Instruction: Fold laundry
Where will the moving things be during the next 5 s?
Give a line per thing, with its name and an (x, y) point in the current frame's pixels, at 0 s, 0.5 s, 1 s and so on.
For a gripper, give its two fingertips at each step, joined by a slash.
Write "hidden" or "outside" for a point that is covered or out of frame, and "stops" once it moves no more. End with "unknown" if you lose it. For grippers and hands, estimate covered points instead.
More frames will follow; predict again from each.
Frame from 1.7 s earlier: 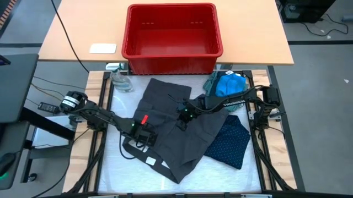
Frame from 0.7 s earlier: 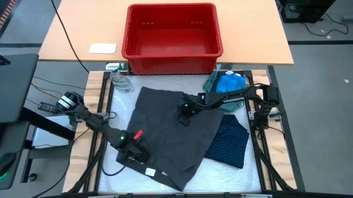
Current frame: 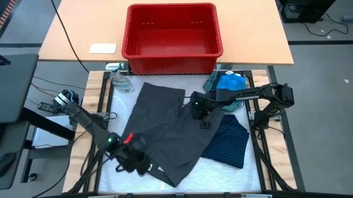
dark gray shorts: (169, 132) (161, 128) (154, 124) (153, 124) (153, 124) (155, 135) (149, 136) (142, 134) (138, 135) (147, 136) (161, 138)
robot's left gripper: (147, 153)/(150, 157) (173, 170)/(175, 175) (160, 176)/(161, 184) (156, 163)/(158, 170) (154, 164)/(157, 171) (162, 179)/(162, 179) (150, 185)/(150, 185) (128, 173)/(128, 173) (122, 173)/(123, 173) (124, 164)/(125, 164) (137, 158)/(138, 159)
robot's right gripper: (194, 119)/(194, 119) (180, 141)/(180, 141) (163, 131)/(163, 131) (188, 135)/(188, 133) (200, 127)/(197, 120) (206, 127)/(206, 126) (186, 119)/(186, 119) (148, 106)/(148, 106) (140, 104)/(140, 101) (160, 119)/(160, 115) (198, 132)/(197, 128)

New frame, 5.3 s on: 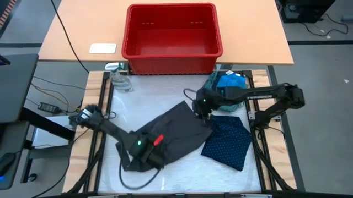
dark gray shorts: (164, 137) (163, 137) (161, 140) (161, 140) (161, 140) (161, 140) (161, 140) (161, 140) (161, 140) (161, 139) (167, 128)
robot's left gripper: (147, 148)/(147, 148) (135, 147)/(136, 147) (130, 148)/(131, 149) (130, 147)/(132, 149) (130, 146)/(133, 148) (129, 148)/(132, 150) (130, 148)/(133, 150) (135, 154)/(137, 156) (130, 153)/(133, 155) (113, 142)/(118, 145) (112, 154)/(118, 158)
robot's right gripper: (195, 120)/(194, 115) (181, 108)/(181, 104) (182, 111)/(182, 107) (180, 106)/(182, 103) (178, 112)/(179, 110) (178, 111)/(179, 107) (178, 110)/(178, 110) (190, 105)/(190, 105) (190, 109)/(190, 109) (180, 121)/(180, 121) (188, 104)/(188, 104)

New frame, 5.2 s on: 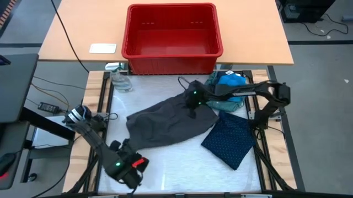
dark gray shorts: (170, 120) (170, 120) (172, 124) (173, 127) (175, 130) (174, 135) (173, 144) (172, 145) stops
navy polka-dot garment: (229, 139) (229, 139) (231, 143) (233, 146) (236, 150) (236, 150) (238, 160) stops
robot's left gripper: (129, 150)/(135, 153) (151, 146)/(155, 150) (137, 152)/(141, 155) (129, 151)/(134, 154) (145, 151)/(149, 153) (147, 144)/(152, 146) (143, 139)/(147, 141) stops
robot's right gripper: (183, 106)/(183, 106) (186, 128)/(186, 128) (190, 149)/(190, 149) (177, 128)/(177, 128) (194, 112)/(194, 112) (195, 119)/(195, 118) (199, 140)/(199, 140) (192, 135)/(192, 134) (194, 141)/(194, 141) (193, 136)/(193, 136) (192, 135)/(192, 135)

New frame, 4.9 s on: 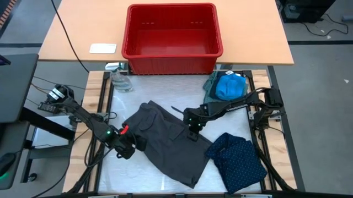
dark gray shorts: (169, 143) (173, 148) (171, 151) (171, 151) (171, 151) (172, 151) (174, 151) stops
robot's left gripper: (142, 137)/(146, 139) (142, 138)/(146, 140) (140, 137)/(143, 138) (131, 134)/(140, 136) (132, 130)/(141, 131) (136, 129)/(145, 130) (143, 129)/(148, 131) (145, 126)/(150, 129) (144, 128)/(150, 130) (146, 126)/(152, 129) (148, 125)/(151, 127)
robot's right gripper: (189, 134)/(189, 134) (198, 146)/(198, 146) (190, 144)/(190, 143) (179, 129)/(180, 124) (176, 121)/(179, 115) (176, 120)/(179, 114) (174, 120)/(178, 116) (168, 117)/(171, 116) (165, 107)/(169, 107) (167, 112)/(171, 110) (168, 113)/(171, 111)

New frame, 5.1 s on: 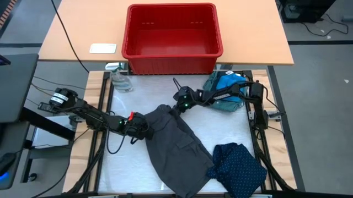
dark gray shorts: (176, 150) (176, 145) (173, 120) (163, 97) (171, 128) (171, 132) stops
robot's left gripper: (149, 125)/(151, 127) (150, 125)/(150, 126) (150, 105)/(151, 105) (154, 97)/(154, 98) (173, 145)/(173, 145) (161, 126)/(161, 126) (151, 124)/(154, 125) (152, 117)/(159, 120) (157, 110)/(164, 113) (163, 119)/(169, 122) (163, 130)/(169, 133)
robot's right gripper: (169, 113)/(170, 112) (168, 109)/(168, 109) (170, 86)/(170, 85) (185, 76)/(185, 75) (196, 130)/(196, 129) (186, 109)/(186, 109) (182, 103)/(184, 99) (186, 103)/(187, 98) (188, 120)/(188, 115) (194, 129)/(194, 125) (192, 132)/(192, 130)

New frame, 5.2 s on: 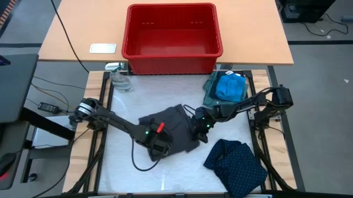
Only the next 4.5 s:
dark gray shorts: (169, 131) (166, 130) (163, 130) (162, 130) (162, 130) (164, 129) stops
robot's left gripper: (158, 128)/(164, 131) (155, 120)/(161, 123) (149, 128)/(155, 129) (142, 132)/(151, 132) (140, 130)/(150, 132) (144, 131)/(154, 131) (147, 130)/(153, 130) (140, 126)/(151, 126) (141, 126)/(151, 126) (142, 124)/(151, 124)
robot's right gripper: (193, 140)/(193, 137) (182, 135)/(182, 132) (183, 123)/(184, 118) (181, 119)/(187, 112) (180, 121)/(186, 114) (180, 124)/(186, 118) (184, 117)/(190, 111) (185, 116)/(191, 111) (181, 119)/(186, 115) (198, 124)/(203, 119)

